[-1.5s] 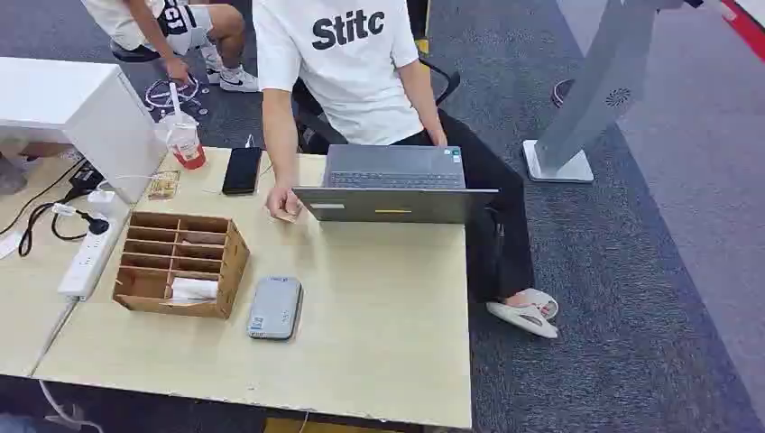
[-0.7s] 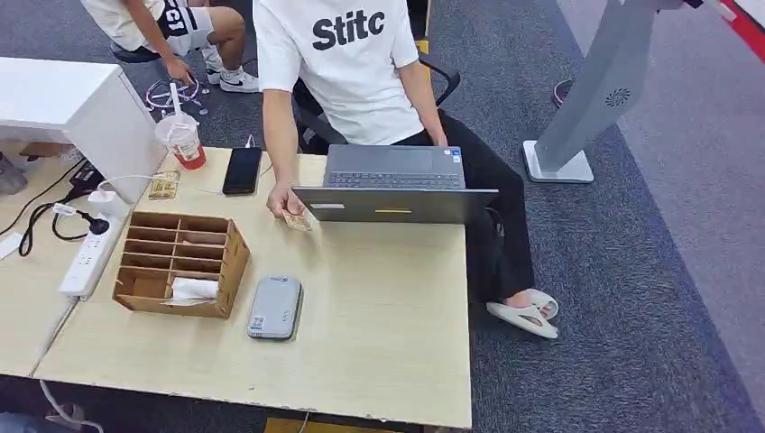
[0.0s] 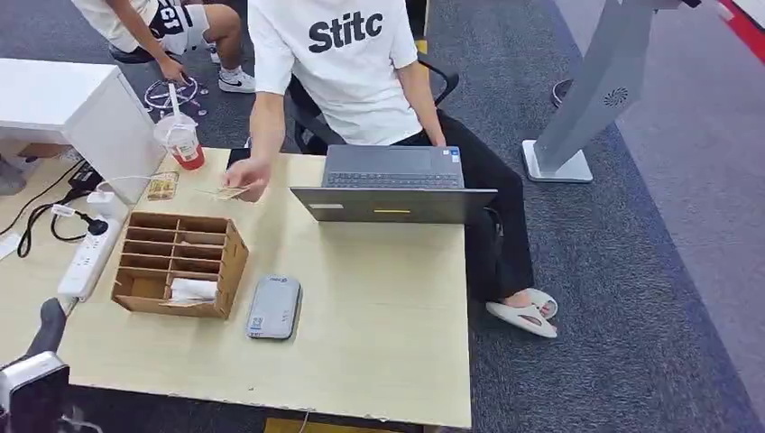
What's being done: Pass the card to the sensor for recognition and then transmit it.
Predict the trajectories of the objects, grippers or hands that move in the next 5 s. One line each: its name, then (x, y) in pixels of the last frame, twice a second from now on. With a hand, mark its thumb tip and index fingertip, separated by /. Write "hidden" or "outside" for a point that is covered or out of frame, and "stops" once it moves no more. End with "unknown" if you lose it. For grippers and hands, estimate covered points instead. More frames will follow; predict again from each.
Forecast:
yellow patterned card: (228, 193) (227, 182) (225, 171) (224, 160) (205, 150) (227, 197) (283, 264) (286, 283) (270, 290) (266, 297) (246, 277)
grey five-fingered robot hand: (51, 303)/(0, 325) (105, 256)/(70, 266) (159, 209)/(140, 207) (213, 163)/(210, 147) (190, 158)/(192, 142) (214, 204)/(219, 191) (270, 270)/(281, 256) (279, 287)/(289, 272) (268, 293)/(279, 280) (258, 302)/(267, 289) (237, 282)/(241, 269)
human hand of person in Stitc shirt on the left: (229, 185)/(225, 194) (228, 174)/(219, 178) (226, 163)/(214, 163) (224, 152)/(208, 147) (236, 156)/(228, 172) (292, 213)/(284, 220) (298, 219)/(289, 225) stops

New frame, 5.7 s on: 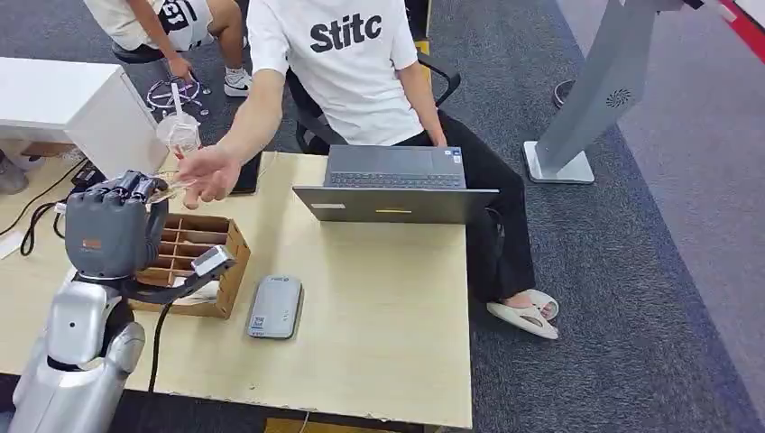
yellow patterned card: (169, 190) (126, 140) (175, 122) (305, 188) (302, 211) stops
grey five-fingered robot hand: (161, 197)/(160, 183) (115, 157)/(108, 135) (123, 153)/(94, 100) (143, 183)/(93, 106) (173, 268)/(146, 191) (142, 347)/(129, 264) (127, 345)/(116, 266) (131, 339)/(119, 261) (143, 338)/(133, 261) (154, 330)/(145, 256) (164, 323)/(158, 252)
human hand of person in Stitc shirt on the left: (180, 178)/(174, 185) (134, 130)/(119, 136) (182, 119)/(161, 139) (301, 189)/(297, 202) (308, 215)/(299, 220) stops

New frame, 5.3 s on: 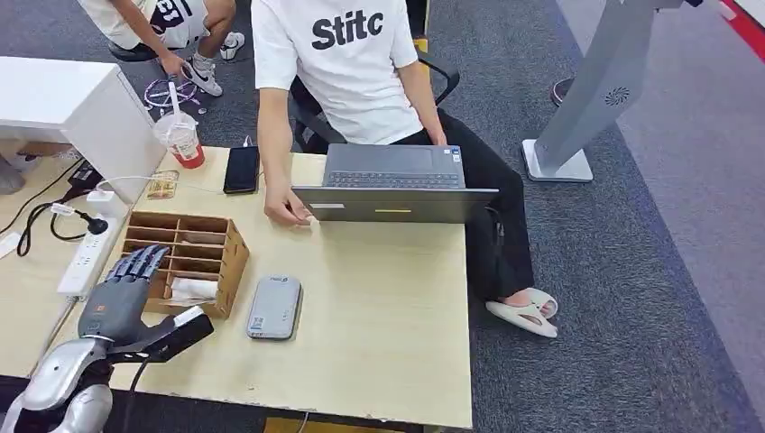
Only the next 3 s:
tan card: (183, 303) (185, 297) (186, 295) (186, 287) (178, 268) (154, 230) (88, 159)
grey five-fingered robot hand: (171, 318)/(165, 249) (176, 304)/(175, 274) (179, 298)/(179, 283) (176, 290)/(176, 276) (168, 270)/(165, 254) (143, 233)/(140, 218) (77, 163)/(72, 146)
human hand of person in Stitc shirt on the left: (308, 218)/(301, 224) (307, 217)/(299, 223) (306, 217)/(299, 223) (308, 218)/(300, 224) (308, 218)/(300, 224) (285, 207)/(278, 215) (198, 166)/(194, 182)

